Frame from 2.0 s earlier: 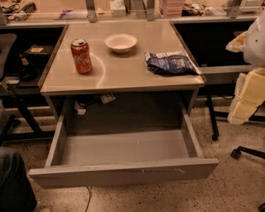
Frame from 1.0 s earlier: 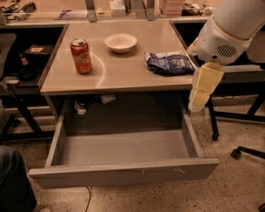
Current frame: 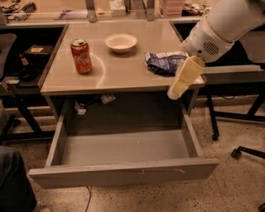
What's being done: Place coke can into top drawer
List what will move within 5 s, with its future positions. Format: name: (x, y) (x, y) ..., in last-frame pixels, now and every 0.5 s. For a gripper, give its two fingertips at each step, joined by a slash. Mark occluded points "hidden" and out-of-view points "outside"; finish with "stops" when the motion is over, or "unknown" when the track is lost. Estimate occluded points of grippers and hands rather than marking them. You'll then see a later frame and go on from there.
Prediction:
robot gripper with yellow fingers: (173, 96)/(179, 48) (157, 83)/(168, 44) (147, 79)/(161, 44) (135, 79)/(148, 45) (113, 78)/(127, 44) (111, 80)/(125, 47) (101, 77)/(116, 48) (92, 69)/(108, 43) (89, 66)/(105, 41) (84, 66)/(101, 41) (72, 62)/(89, 40)

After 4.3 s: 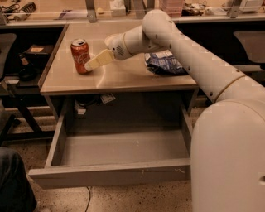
red coke can: (82, 57) (82, 57) (82, 57) (82, 56) (82, 55) (82, 54) (88, 53) (99, 53) (111, 61) (122, 69) (127, 73)
robot gripper with yellow fingers: (87, 68)/(104, 41) (76, 63)/(93, 40) (68, 57)/(84, 36) (69, 54)/(81, 40) (70, 52)/(79, 41) (71, 50)/(79, 41) (77, 48)/(86, 39) (86, 49)/(95, 39) (98, 57)/(107, 46) (107, 64)/(117, 53) (112, 69)/(122, 57)

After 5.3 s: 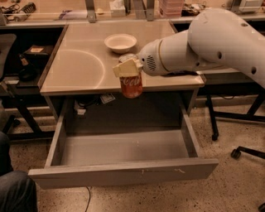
red coke can: (130, 76) (136, 97) (137, 117) (136, 119) (131, 124) (129, 123) (130, 125) (129, 128) (130, 128) (129, 130) (129, 133)
robot gripper with yellow fingers: (115, 72)/(125, 60) (120, 92)/(131, 81) (123, 112)/(134, 102) (121, 114)/(134, 104) (118, 119)/(132, 110) (117, 118)/(132, 110) (118, 120)/(135, 112) (118, 121)/(136, 115) (119, 121)/(138, 116) (118, 123)/(138, 118) (118, 125)/(137, 121)

